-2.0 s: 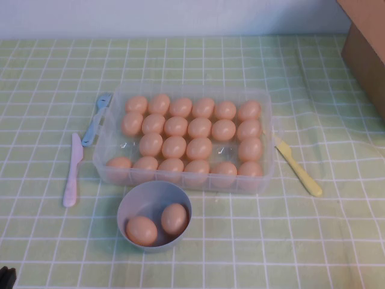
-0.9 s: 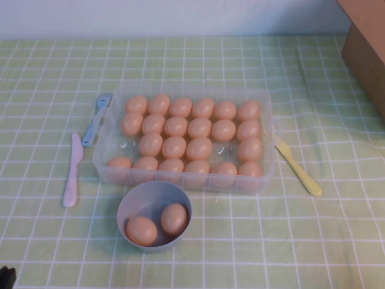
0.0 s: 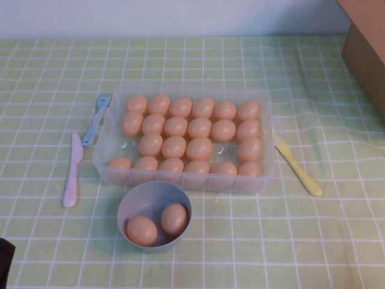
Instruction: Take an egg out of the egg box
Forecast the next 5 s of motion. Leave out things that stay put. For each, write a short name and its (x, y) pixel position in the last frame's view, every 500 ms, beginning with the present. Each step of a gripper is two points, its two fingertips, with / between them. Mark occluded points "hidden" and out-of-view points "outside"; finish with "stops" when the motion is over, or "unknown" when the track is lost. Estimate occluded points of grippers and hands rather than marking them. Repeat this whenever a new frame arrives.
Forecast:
robot's left gripper: (4, 247)/(4, 247) outside (29, 197)/(29, 197) (67, 135)/(67, 135) (134, 135)/(134, 135) (138, 135)/(138, 135) (139, 125)/(156, 138) (137, 131)/(155, 145) (139, 135)/(156, 148) (140, 138)/(157, 152) (140, 138)/(157, 152)

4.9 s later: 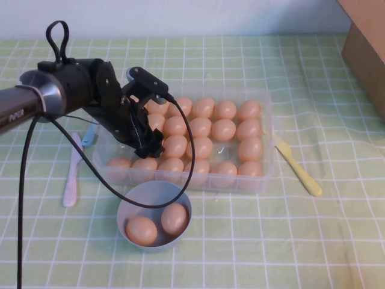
robot's left gripper: (140, 139)/(157, 152) (141, 138)/(157, 151) (142, 139)/(158, 152) (144, 143)/(157, 153) (141, 124)/(155, 135) (122, 126)/(137, 138) (113, 168)/(129, 183) (150, 194)/(163, 210) (148, 198)/(160, 213) (146, 198)/(161, 217) (144, 168)/(160, 189)

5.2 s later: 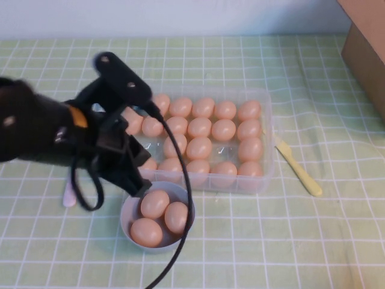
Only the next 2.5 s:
robot's left gripper: (140, 155)/(143, 159) (96, 179)/(97, 179) (77, 207)/(77, 207) (38, 191)/(38, 191) outside outside

